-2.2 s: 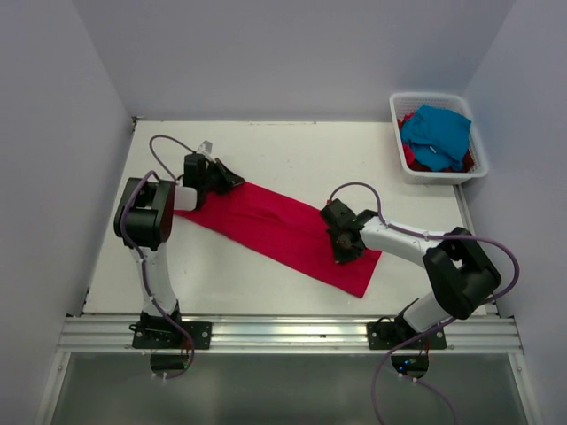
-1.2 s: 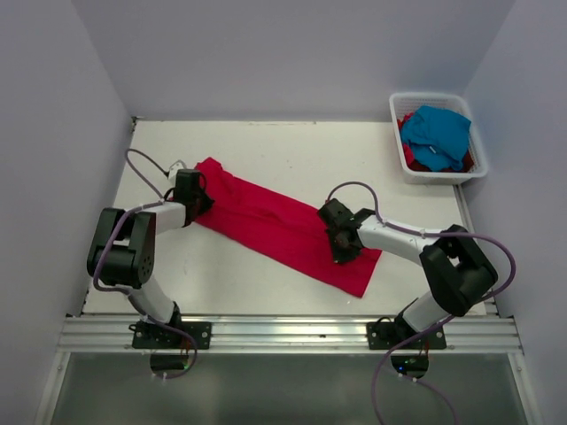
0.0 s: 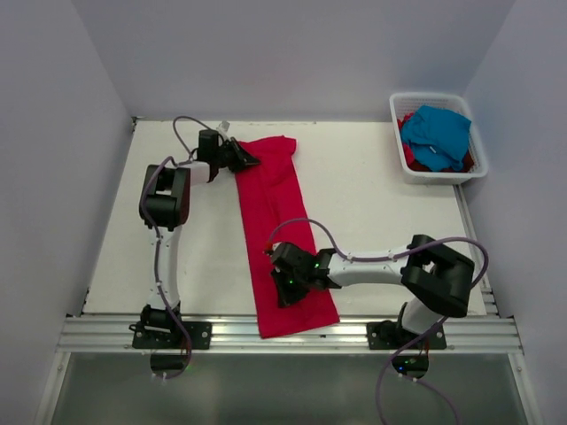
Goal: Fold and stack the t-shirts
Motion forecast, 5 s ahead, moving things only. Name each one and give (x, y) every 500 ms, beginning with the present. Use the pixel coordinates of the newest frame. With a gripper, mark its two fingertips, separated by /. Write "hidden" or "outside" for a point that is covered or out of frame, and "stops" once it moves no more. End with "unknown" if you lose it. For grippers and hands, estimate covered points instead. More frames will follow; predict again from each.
robot's left gripper: (258, 162)/(258, 162) (266, 159)/(266, 159) (236, 124)/(251, 121) (219, 189)/(237, 186) (212, 208)/(231, 206) (211, 208)/(230, 206) (212, 209)/(230, 207) (213, 211)/(230, 209) (214, 214)/(231, 211) (216, 213)/(232, 211) (229, 259)/(248, 258)
robot's right gripper: (280, 307)/(280, 307) (266, 313)/(266, 313) (273, 231)/(297, 222) (305, 179)/(305, 179) (294, 171)/(300, 171) (293, 177)/(296, 177) (297, 180)/(297, 180) (300, 183)/(300, 183) (303, 183)/(303, 183) (299, 190)/(312, 189) (303, 246)/(322, 241)

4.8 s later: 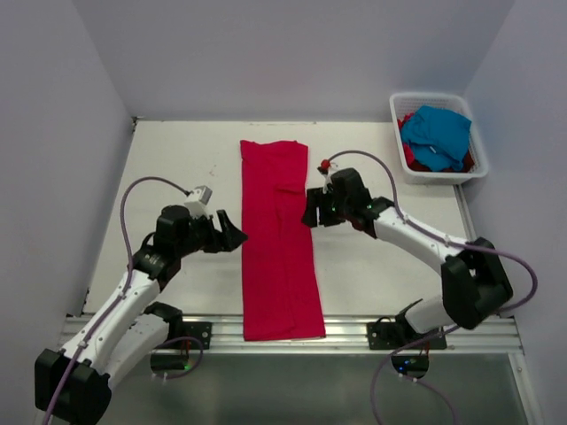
red t-shirt: (279, 242) (279, 242) (279, 242) (279, 242) (279, 242) (279, 242) (279, 242) (279, 242) (279, 241) (278, 237) (277, 228)
robot's left gripper: (227, 236)/(246, 236) (224, 287)/(241, 283) (223, 321)/(241, 314) (233, 325)/(250, 320) (242, 328)/(258, 326) (246, 331)/(261, 330) (246, 331)/(261, 329) (248, 328)/(259, 327) (252, 327)/(252, 327) (257, 312)/(257, 312) (252, 298)/(252, 298)
robot's right gripper: (302, 220)/(318, 217) (320, 270)/(341, 268) (323, 291)/(340, 293) (322, 300)/(333, 301) (320, 303)/(329, 305) (322, 316)/(333, 318) (318, 324)/(330, 326) (315, 327)/(316, 328) (315, 327)/(315, 327) (311, 317)/(311, 317) (307, 298)/(307, 298)

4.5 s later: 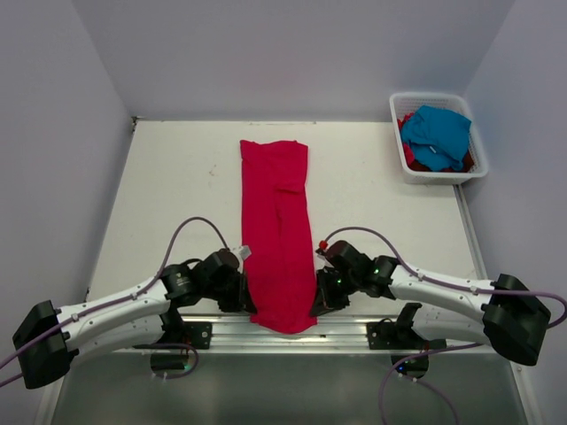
red t-shirt: (278, 236) (277, 227) (276, 218) (276, 213) (276, 206) (276, 205) (276, 205) (276, 205) (276, 205) (280, 205) (281, 205)
robot's left gripper: (256, 311)/(256, 311) (251, 296)/(251, 296) (247, 276)/(247, 276) (249, 261)/(249, 261) (248, 233)/(250, 233) (225, 177)/(252, 174) (249, 207)/(249, 207) (268, 232)/(268, 232) (268, 224)/(268, 224) (269, 212)/(269, 212) (258, 206)/(265, 206)
robot's right gripper: (311, 315)/(311, 315) (306, 296)/(306, 296) (309, 275)/(309, 275) (302, 255)/(302, 255) (301, 227)/(301, 227) (295, 195)/(320, 195) (311, 203)/(311, 203) (285, 214)/(285, 214) (283, 210)/(283, 210) (301, 204)/(301, 204) (320, 193)/(320, 193)

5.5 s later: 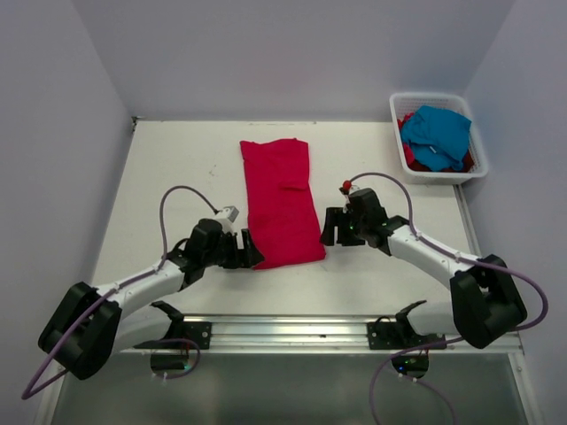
red t-shirt: (281, 205) (281, 205) (281, 205) (281, 205) (281, 205) (281, 205) (281, 205) (280, 209) (281, 218) (284, 226) (283, 220)
robot's left gripper: (243, 257)/(263, 257) (245, 258)/(264, 256) (258, 259)/(273, 256) (243, 263)/(261, 259) (252, 259)/(269, 255) (250, 264)/(268, 260) (265, 266)/(273, 264) (267, 270)/(267, 270) (263, 283)/(263, 283) (260, 286)/(260, 286) (255, 266)/(255, 266)
robot's right gripper: (321, 240)/(339, 239) (316, 247)/(328, 248) (313, 252)/(324, 255) (312, 251)/(322, 253) (314, 252)/(322, 254) (314, 252)/(321, 254) (316, 253)/(320, 254) (318, 256)/(319, 256) (322, 261)/(322, 261) (325, 278)/(325, 278) (318, 256)/(319, 256)

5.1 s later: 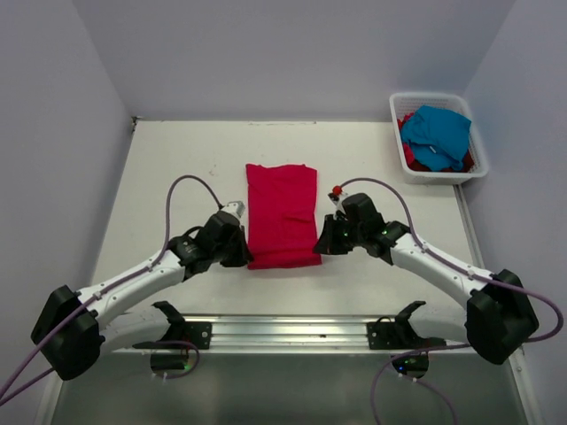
red t-shirt: (283, 217) (281, 208) (281, 192) (282, 172) (281, 167) (280, 163) (280, 163) (286, 172) (288, 210) (292, 227) (292, 229)
robot's left gripper: (250, 257)/(250, 257) (250, 227)/(251, 227) (252, 200)/(252, 200) (242, 140)/(263, 133) (229, 138)/(249, 130) (236, 151)/(255, 146) (256, 169)/(268, 166) (271, 184)/(272, 184) (266, 224)/(267, 224) (236, 230)/(260, 227) (233, 235)/(258, 234)
robot's right gripper: (315, 250)/(316, 250) (307, 213)/(307, 213) (304, 189)/(305, 189) (289, 133)/(313, 136) (305, 154)/(330, 157) (301, 156)/(306, 156) (300, 162)/(300, 162) (303, 178)/(303, 178) (307, 212)/(307, 212) (309, 229)/(319, 228) (313, 220)/(322, 218)

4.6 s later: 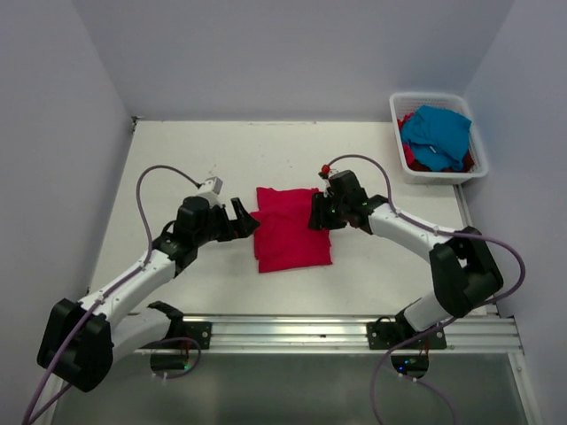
robot's left gripper: (234, 226)/(258, 223) (234, 233)/(258, 234) (243, 224)/(263, 227) (253, 223)/(266, 224) (256, 214)/(269, 215) (257, 215)/(269, 216) stops
robot's right gripper: (309, 226)/(320, 225) (314, 220)/(323, 219) (316, 217)/(320, 216) (317, 215)/(319, 215) (318, 207)/(320, 207) (317, 205)/(321, 205) (314, 204)/(318, 204) (309, 202)/(312, 202) (313, 204)/(318, 204) (310, 204)/(311, 204) (308, 205)/(313, 205)

